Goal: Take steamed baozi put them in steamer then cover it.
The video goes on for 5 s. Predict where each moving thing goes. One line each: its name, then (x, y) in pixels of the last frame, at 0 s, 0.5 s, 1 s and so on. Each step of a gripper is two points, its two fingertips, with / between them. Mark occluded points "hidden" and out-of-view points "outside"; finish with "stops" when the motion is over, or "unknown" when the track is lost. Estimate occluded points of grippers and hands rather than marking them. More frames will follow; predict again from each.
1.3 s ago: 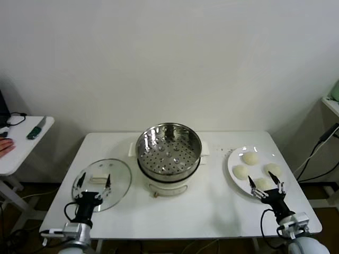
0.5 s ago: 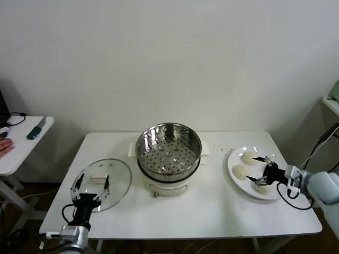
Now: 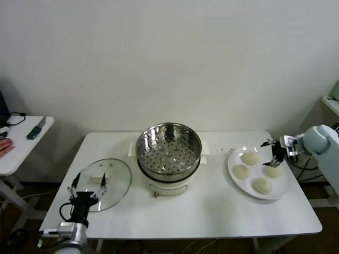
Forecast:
white baozi: (251, 158) (250, 158) (249, 158) (248, 158) (242, 146) (236, 134) (230, 122) (208, 128) (186, 134) (168, 139) (168, 141)
robot's left gripper: (80, 173)/(104, 173) (78, 171)/(102, 172) (78, 173)/(102, 174) (78, 174)/(102, 175) (79, 174)/(103, 176) (77, 176)/(101, 178) (76, 179)/(100, 180) (76, 180)/(100, 181) (76, 177)/(101, 179) (77, 178)/(101, 179) (76, 180)/(101, 182)
robot's right gripper: (262, 145)/(264, 162) (257, 146)/(261, 162) (251, 148)/(255, 164) (249, 151)/(253, 166) (249, 151)/(253, 164) (246, 139)/(251, 152) (221, 112)/(229, 125) (182, 113)/(197, 121) (163, 128)/(179, 132) (161, 138)/(177, 140) (161, 140)/(179, 142)

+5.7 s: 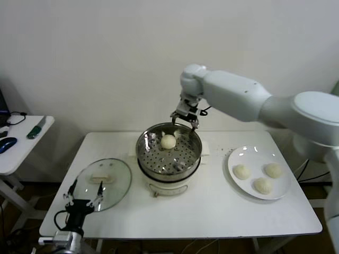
white baozi: (241, 172) (241, 172) (241, 172) (241, 172) (240, 171) (238, 164) (233, 145) (204, 127) (171, 130) (156, 147) (152, 154)
robot's left gripper: (76, 180)/(101, 181) (78, 179)/(103, 180) (77, 180)/(102, 181) (78, 182)/(103, 183) (77, 183)/(102, 184) (77, 182)/(102, 183) (78, 183)/(103, 184) (82, 183)/(107, 184) stops
robot's right gripper: (180, 122)/(197, 132) (223, 130)/(231, 147) (239, 152)/(244, 168) (242, 161)/(247, 177) (241, 164)/(244, 178) (241, 163)/(243, 175) (235, 138)/(236, 151) (203, 115)/(204, 128) (169, 126)/(170, 139) (156, 143)/(158, 156) (155, 145)/(158, 160)

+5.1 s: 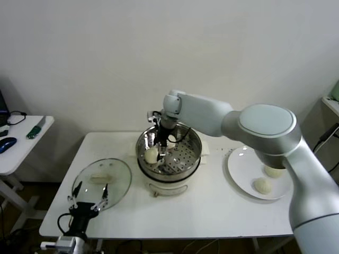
white baozi: (263, 185) (263, 185) (263, 185) (263, 185) (262, 185) (262, 184) (261, 183) (248, 171) (225, 152) (201, 138) (176, 148)
robot's left gripper: (81, 181)/(106, 184) (82, 181)/(106, 184) (82, 180)/(107, 182) (80, 182)/(105, 184) (79, 184)/(104, 186) (79, 185)/(104, 186) (79, 185)/(104, 187) (80, 185)/(105, 187) (82, 188)/(106, 190) (83, 189)/(108, 191) (83, 186)/(107, 189)
robot's right gripper: (156, 144)/(159, 159) (178, 131)/(183, 147) (231, 138)/(238, 155) (261, 164)/(269, 182) (264, 175)/(273, 192) (258, 177)/(266, 194) (258, 177)/(265, 192) (253, 166)/(261, 180) (227, 137)/(240, 148) (189, 136)/(206, 141) (166, 153)/(184, 153)

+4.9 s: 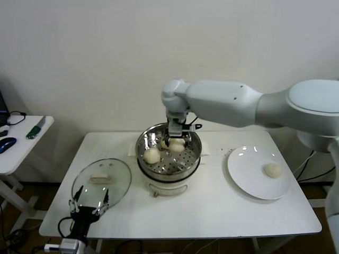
white baozi: (177, 144) (171, 162) (170, 166) stops
robot's right gripper: (168, 149)/(185, 149) (163, 164)/(181, 163) (162, 168)/(183, 166) (164, 156)/(185, 155) (198, 127)/(214, 139) (256, 134)/(264, 151) (277, 152)/(283, 169) (276, 157)/(281, 174) (271, 161)/(277, 177) stops

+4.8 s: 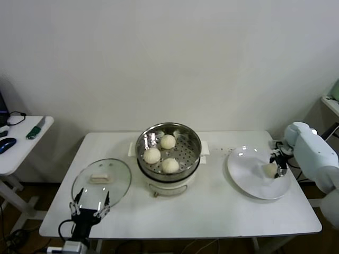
white baozi: (271, 170) (269, 157) (246, 130) (211, 120) (194, 129) (189, 138) (184, 147) (182, 151) stops
robot's left gripper: (83, 188)/(108, 191) (84, 188)/(109, 191) (88, 186)/(112, 189) (95, 183)/(120, 187) (99, 182)/(123, 187) (97, 182)/(121, 187) (98, 180)/(122, 185) (97, 179)/(121, 184) (96, 178)/(120, 183) (93, 176)/(117, 183) (90, 173)/(113, 181)
robot's right gripper: (271, 163)/(275, 178) (271, 156)/(275, 169) (245, 119)/(248, 132) (206, 111)/(209, 124) (188, 131)/(191, 145) (182, 143)/(185, 156) (182, 141)/(186, 156) (183, 134)/(186, 149) (187, 115)/(186, 132) (205, 100)/(193, 114) (238, 110)/(220, 116)

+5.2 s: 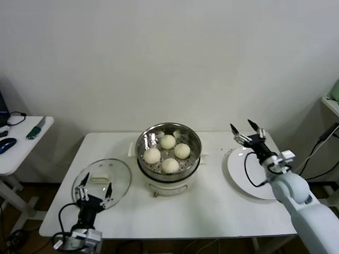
glass lid with white handle: (102, 185) (102, 185) (102, 185) (102, 185) (102, 185) (102, 185) (101, 184) (98, 185) (87, 176) (82, 157) (118, 147)
robot's left gripper: (89, 173)/(111, 182) (93, 171)/(106, 184) (100, 170)/(105, 183) (100, 166)/(103, 179) (100, 164)/(102, 177) (101, 161)/(103, 174) (102, 163)/(103, 171) (101, 166)/(101, 167) (89, 156)/(90, 158) (81, 136)/(81, 138) (116, 125)/(116, 126)
robot's right gripper: (252, 121)/(234, 124) (275, 149)/(256, 149) (279, 159)/(259, 160) (278, 163)/(259, 163) (275, 164)/(255, 165) (274, 166)/(254, 167) (272, 167)/(253, 169) (273, 167)/(253, 169) (273, 164)/(253, 166) (269, 158)/(250, 161) (265, 153)/(246, 157)

